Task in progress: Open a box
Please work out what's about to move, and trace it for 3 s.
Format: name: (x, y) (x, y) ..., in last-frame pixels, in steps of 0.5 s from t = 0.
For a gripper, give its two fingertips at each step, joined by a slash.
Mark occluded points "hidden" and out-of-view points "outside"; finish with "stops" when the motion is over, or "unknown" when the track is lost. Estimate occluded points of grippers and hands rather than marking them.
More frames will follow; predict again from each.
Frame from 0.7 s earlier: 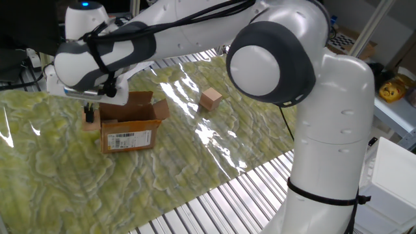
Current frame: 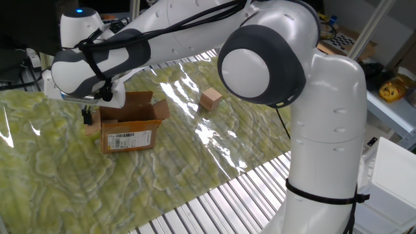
gripper: (88, 122)/(88, 122) (89, 121)/(89, 121) (93, 115)/(93, 115) (101, 109)/(101, 109) (111, 107)/(111, 107) (119, 106)/(119, 106) (125, 106)/(125, 106)

